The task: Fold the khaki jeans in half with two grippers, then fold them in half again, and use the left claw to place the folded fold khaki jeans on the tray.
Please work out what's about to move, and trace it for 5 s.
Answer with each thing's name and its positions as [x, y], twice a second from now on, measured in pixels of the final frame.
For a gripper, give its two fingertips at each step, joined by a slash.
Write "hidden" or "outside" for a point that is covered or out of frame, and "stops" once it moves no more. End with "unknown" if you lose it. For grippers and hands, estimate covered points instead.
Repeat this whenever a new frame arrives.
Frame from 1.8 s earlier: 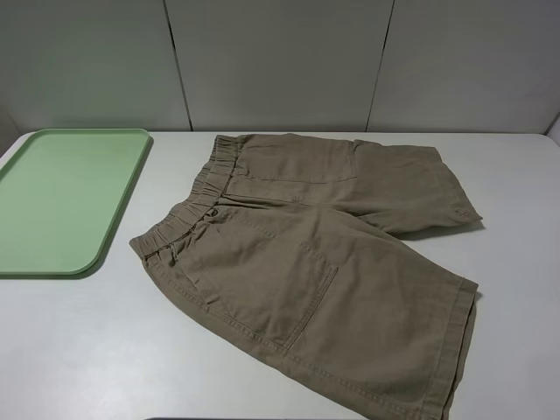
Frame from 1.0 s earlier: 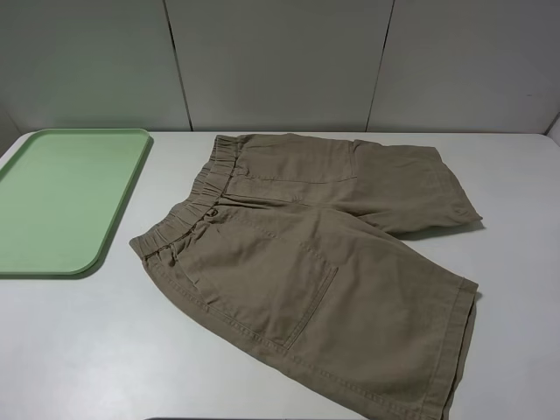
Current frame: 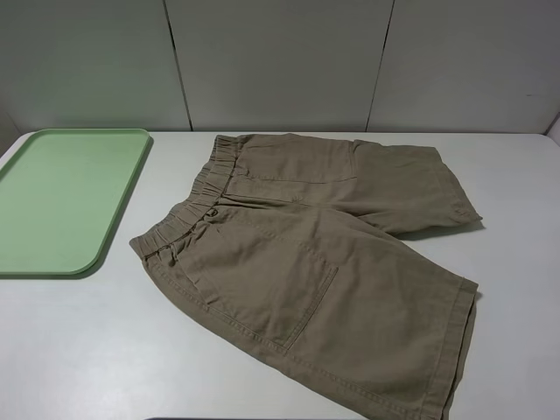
left gripper: outside outside [42, 313]/[17, 197] [63, 319]/[80, 208] [87, 313]/[129, 211] [115, 297]/[154, 208] [135, 295]/[174, 214] [140, 300]/[180, 223] [142, 298]/[180, 222] [143, 297]/[181, 221] [145, 295]/[181, 223]
right gripper: outside outside [535, 247]/[558, 188] [489, 317]/[513, 237] [451, 374]/[470, 280] [423, 404]/[434, 312] [397, 417]/[406, 335] [379, 418]/[389, 343] [372, 418]/[385, 347] [365, 417]/[380, 352] [359, 416]/[374, 363]

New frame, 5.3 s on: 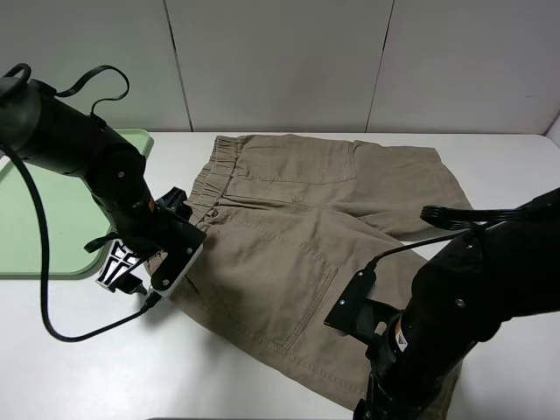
khaki shorts: [322, 258] [323, 257] [324, 256] [326, 254] [325, 251] [324, 243] [312, 221] [312, 199] [305, 191] [292, 189] [292, 193]
left gripper: [148, 293]/[180, 225] [156, 283]/[177, 234] [167, 263]/[172, 252] [170, 259]/[173, 252] [165, 253]/[168, 247] [153, 252]/[156, 246] [133, 239]/[136, 233] [125, 229]/[127, 223] [126, 214]/[129, 208] [148, 194]/[151, 188] [171, 195]/[173, 189]
right gripper: [355, 415]/[370, 367] [365, 397]/[372, 375] [371, 381]/[373, 374] [372, 370]/[375, 364] [376, 359]/[379, 353] [401, 327]/[404, 320] [397, 252]/[401, 246] [403, 162]/[407, 157] [391, 134]/[396, 129] [356, 132]/[361, 127] [357, 144]/[361, 139]

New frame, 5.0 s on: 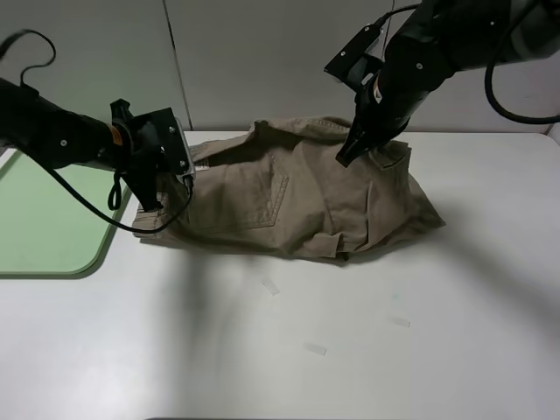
left gripper: [171, 195]/[173, 189] [185, 197]/[187, 191] [184, 195]/[189, 184] [180, 192]/[190, 173] [169, 184]/[184, 163] [156, 177]/[181, 157] [155, 178]/[181, 157] [153, 182]/[180, 163] [153, 182]/[180, 163] [152, 185]/[179, 166] [148, 194]/[175, 178]
right gripper: [357, 144]/[361, 139] [364, 157]/[368, 152] [374, 162]/[371, 151] [376, 169]/[360, 146] [390, 143]/[378, 117] [437, 108]/[446, 71] outside outside outside outside outside

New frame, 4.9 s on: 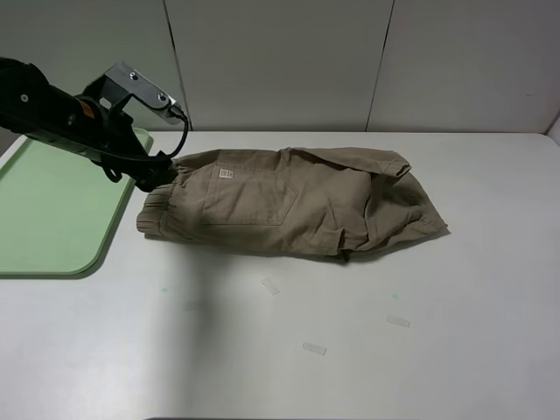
khaki shorts: [293, 202] [293, 202] [293, 202] [293, 202] [293, 202] [293, 202] [294, 202] [300, 202] [289, 199] [260, 193] [229, 187]
left gripper: [149, 192]/[177, 174] [143, 200]/[170, 193] [96, 196]/[162, 203] [96, 184]/[163, 179] [114, 187]/[177, 175] [133, 199]/[194, 185] [150, 207]/[205, 195] [175, 203]/[201, 197] [175, 186]/[185, 183] [147, 156]/[157, 151] [118, 125]/[128, 119]

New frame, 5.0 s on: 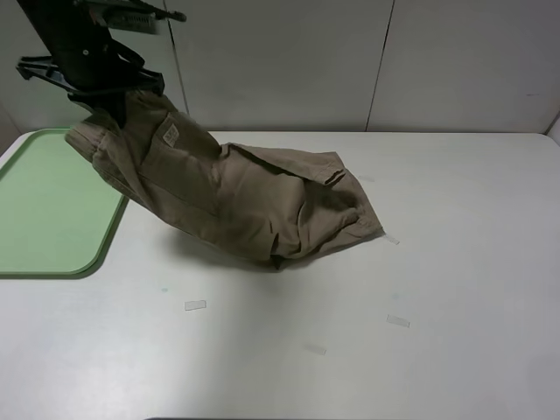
khaki shorts: [233, 188] [192, 174] [181, 182] [212, 210] [228, 213] [233, 213] [235, 211] [236, 209] [238, 212] stops
left gripper: [121, 128]/[130, 122] [90, 92]/[100, 86] [104, 95]/[114, 89] [178, 139]/[187, 134] [221, 151]/[238, 148] [235, 164]/[274, 165] [220, 150]/[278, 156] [189, 122]/[263, 132] [210, 167]/[276, 176] [230, 207]/[288, 214] [226, 164]/[290, 175]

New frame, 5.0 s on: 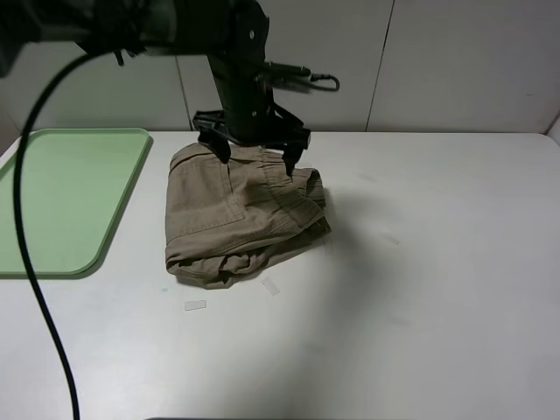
khaki shorts: [240, 213] [240, 213] [240, 213] [240, 213] [240, 213] [240, 216] [228, 218] [165, 215] [104, 213] [73, 200] [51, 197]
left gripper: [226, 164]/[290, 175] [165, 151]/[236, 157] [166, 175]/[232, 172] [166, 199]/[228, 186] [169, 216]/[222, 198] [183, 214]/[211, 204] [181, 209]/[192, 206] [124, 197]/[134, 194] [67, 194]/[78, 191] [38, 186]/[49, 184] [23, 186]/[34, 184]

